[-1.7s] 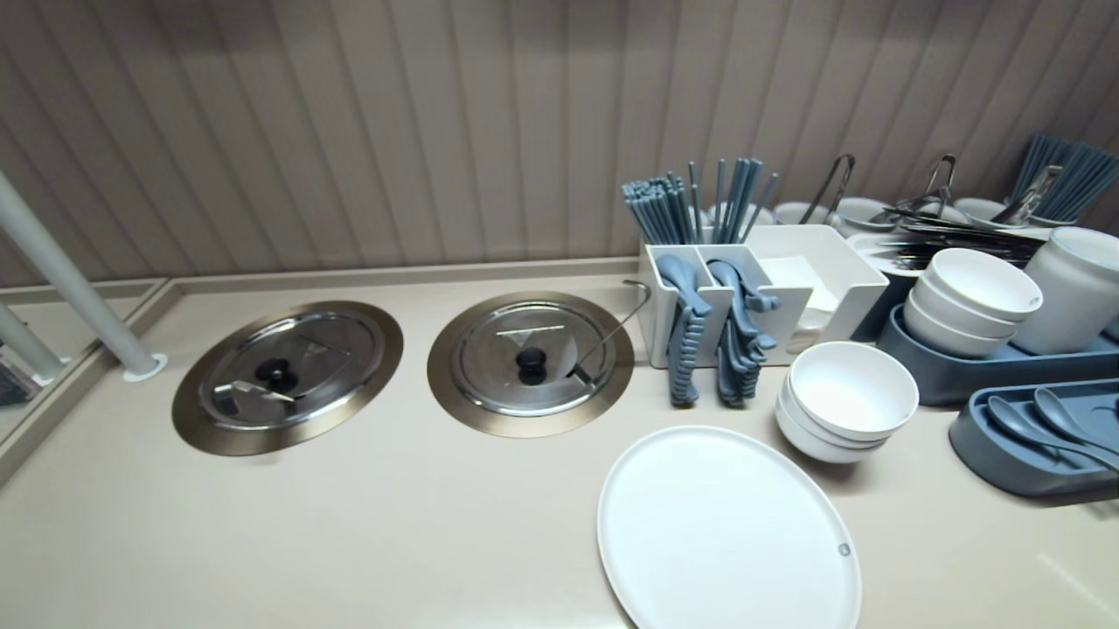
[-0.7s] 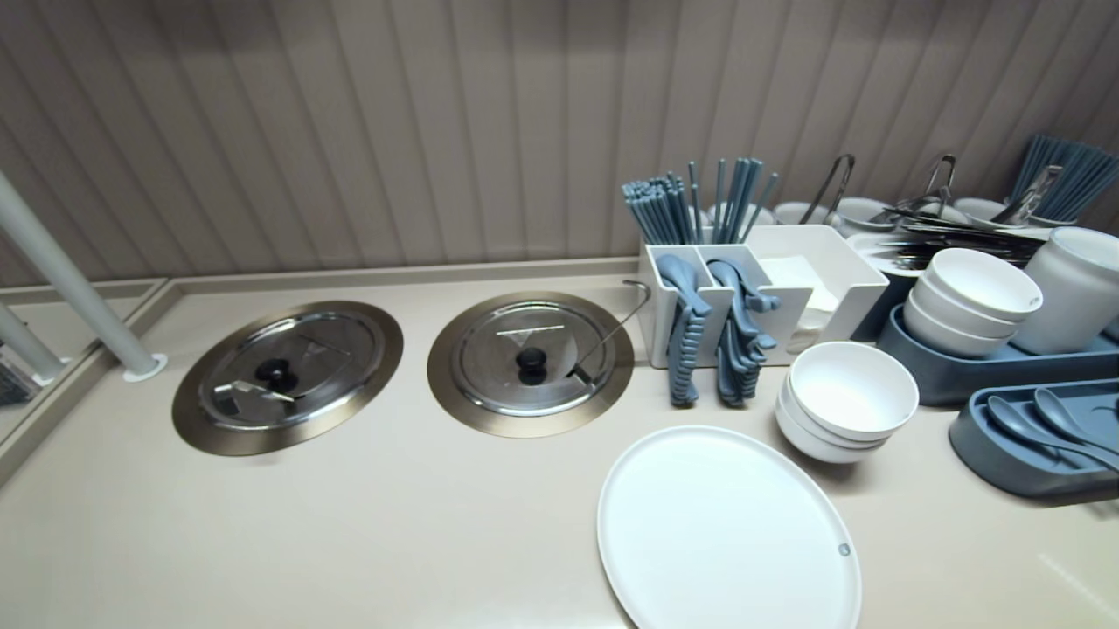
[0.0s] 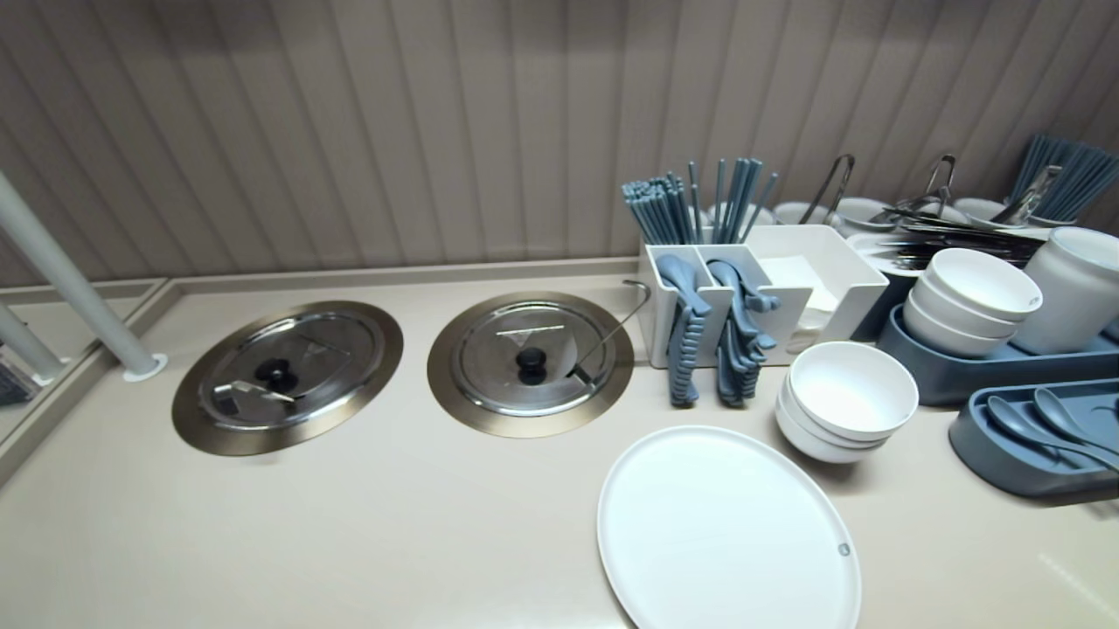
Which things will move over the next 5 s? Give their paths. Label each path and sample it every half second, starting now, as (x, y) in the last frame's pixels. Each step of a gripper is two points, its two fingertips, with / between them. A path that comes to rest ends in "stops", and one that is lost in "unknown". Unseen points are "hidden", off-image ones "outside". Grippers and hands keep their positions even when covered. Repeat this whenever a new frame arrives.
robot's right gripper: outside outside outside (1024, 315)/(1026, 315) (955, 340)/(956, 340) (944, 362)/(946, 362) (908, 369)/(975, 368) (878, 390)/(969, 389) (860, 407)/(957, 404) (854, 413)/(954, 409) (856, 415)/(948, 412)

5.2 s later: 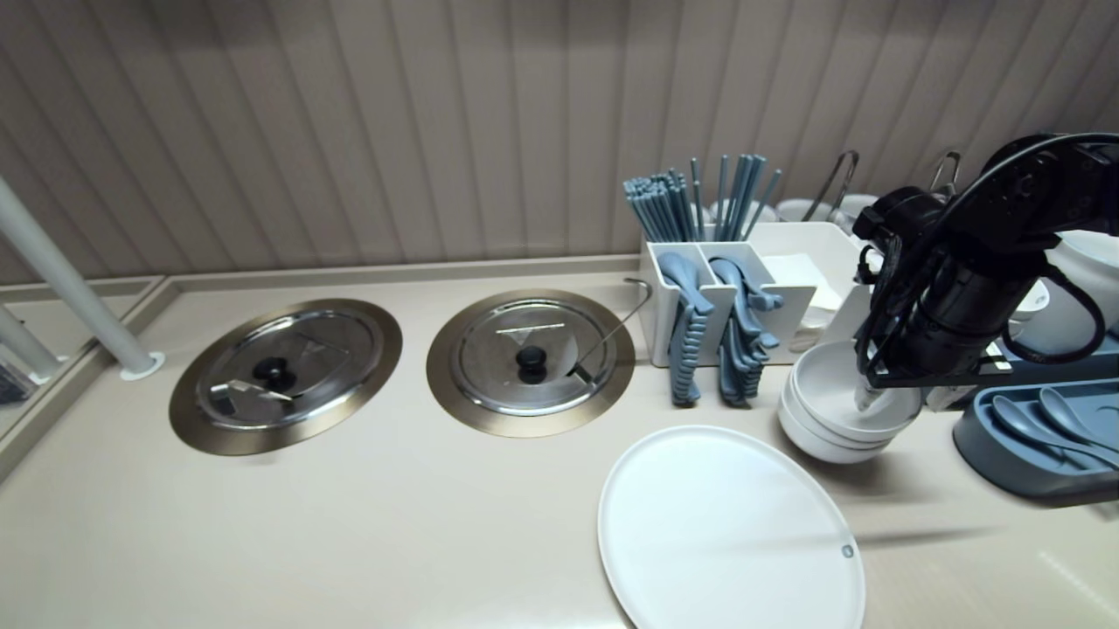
white bowl: (851, 397) (845, 396) (853, 384) (834, 395) (814, 405) (789, 425) (740, 467) (706, 504) (692, 523) (682, 524) (677, 524)
robot's right gripper: (869, 416)/(933, 414) (903, 412)/(905, 412) (913, 397)/(915, 397) (933, 366)/(935, 366) (886, 390)/(888, 390) (839, 435)/(840, 434) (783, 470)/(785, 469) (754, 509)/(756, 508) (739, 530)/(740, 529) (727, 525)/(728, 524) (726, 524)/(727, 524)

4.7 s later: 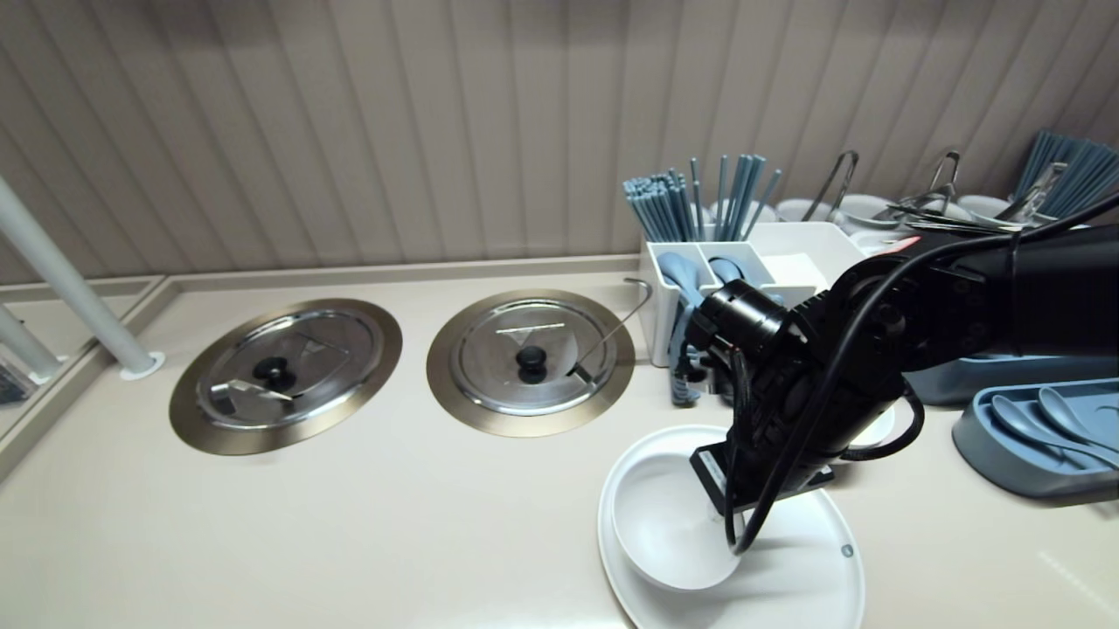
robot's right gripper: (727, 525)/(728, 524) (725, 526)/(727, 525) (710, 534)/(740, 523) (692, 533)/(757, 510) (690, 520)/(768, 495) (720, 461)/(806, 444) (732, 459)/(801, 445) (769, 451)/(770, 451) (796, 430)/(797, 429) (978, 337)/(980, 337) (1114, 254)/(1116, 254)

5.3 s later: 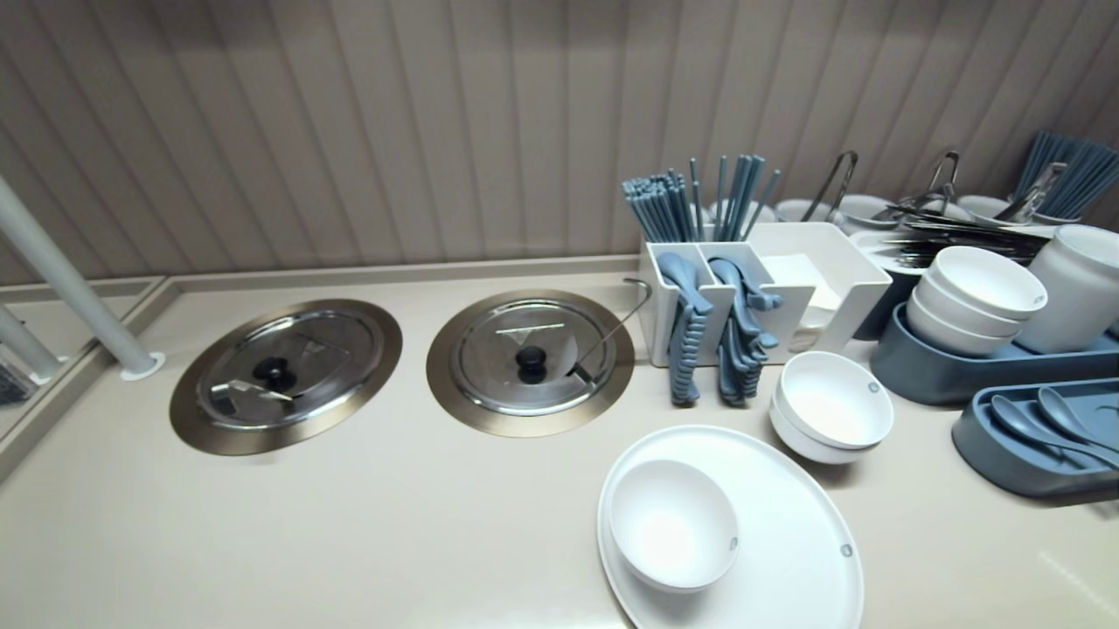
white bowl: (675, 526) (664, 529) (654, 531) (542, 533) (435, 533) (355, 536) stops
white bowl: (832, 404) (827, 407) (822, 411) (732, 412) (645, 414) (581, 416) stops
blue soup spoon: (1088, 432) (1085, 437) (1082, 442) (1016, 451) (934, 458) (870, 460) stops
blue soup spoon: (1047, 435) (1046, 440) (1044, 446) (972, 453) (888, 460) (825, 461) stops
robot's right gripper: outside outside outside outside outside (1116, 307)/(1117, 307) (1101, 322)/(1102, 322) (1049, 370)/(1051, 370) (1063, 418)/(1064, 417) (1012, 430)/(1014, 429) (964, 405)/(965, 405)

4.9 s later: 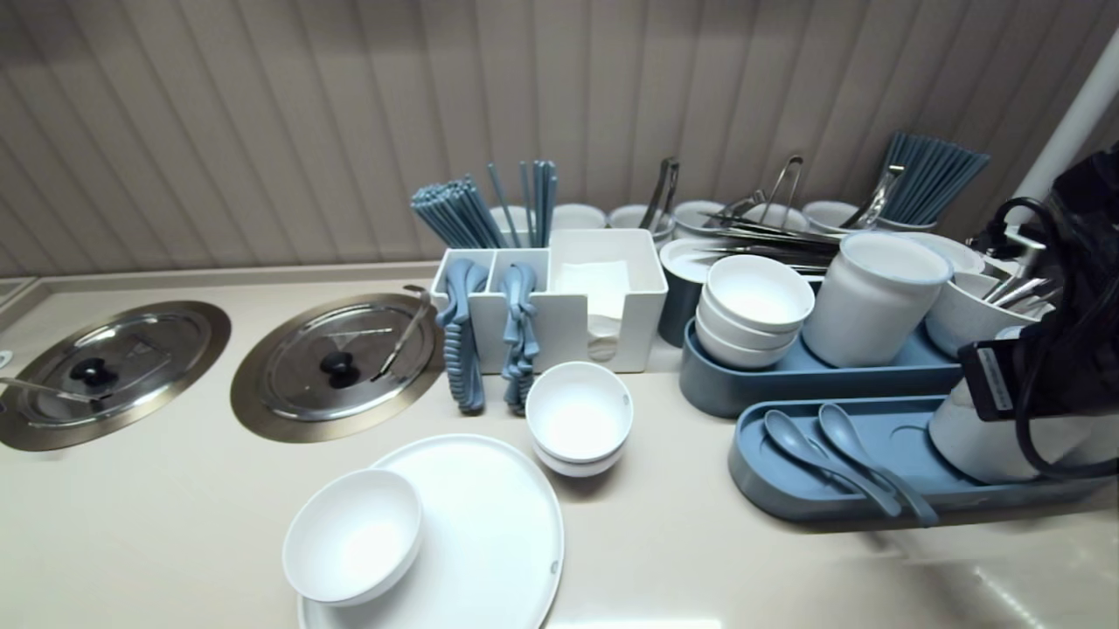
robot's right gripper: (969, 409)/(971, 409) (947, 435)/(948, 435) (972, 462)/(974, 462) (979, 509)/(980, 509) (943, 541)/(996, 529) (931, 561)/(1017, 536) (913, 548)/(1011, 526) (909, 544)/(1012, 522) (907, 531)/(1012, 512) (908, 536)/(1012, 515) (926, 540)/(1030, 517)

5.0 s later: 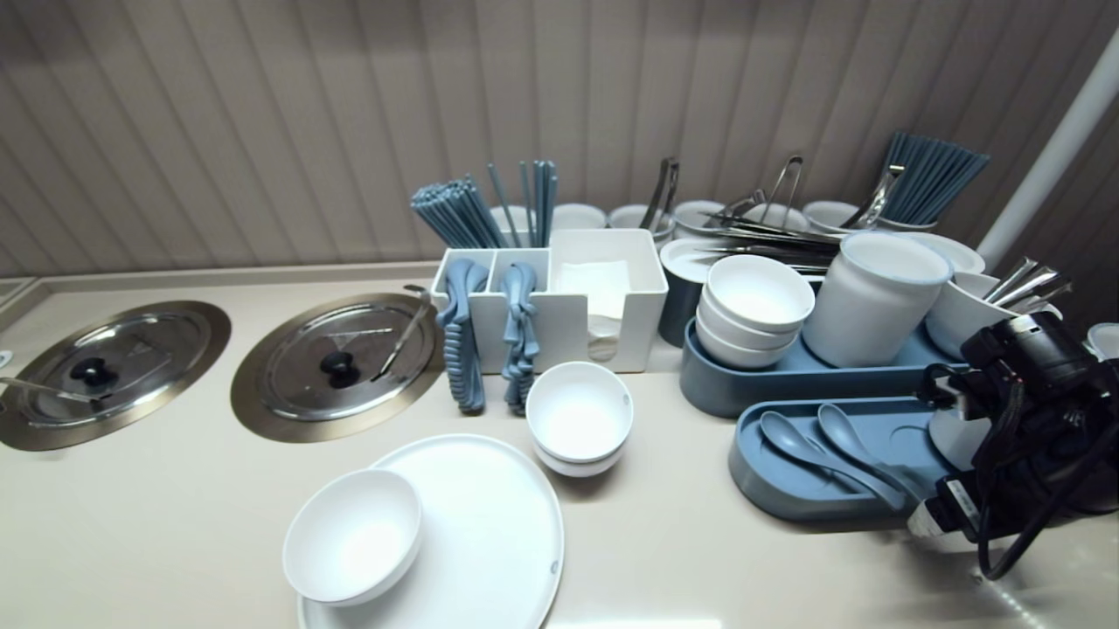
robot's right gripper: (926, 540)/(1030, 517) (918, 544)/(1020, 520) (908, 546)/(1007, 522) (920, 544)/(996, 526) (959, 536)/(960, 536) (964, 531)/(965, 530) (980, 513)/(982, 513) (960, 509)/(961, 509) (955, 503)/(957, 503) (938, 498)/(962, 494) (916, 488)/(989, 478)

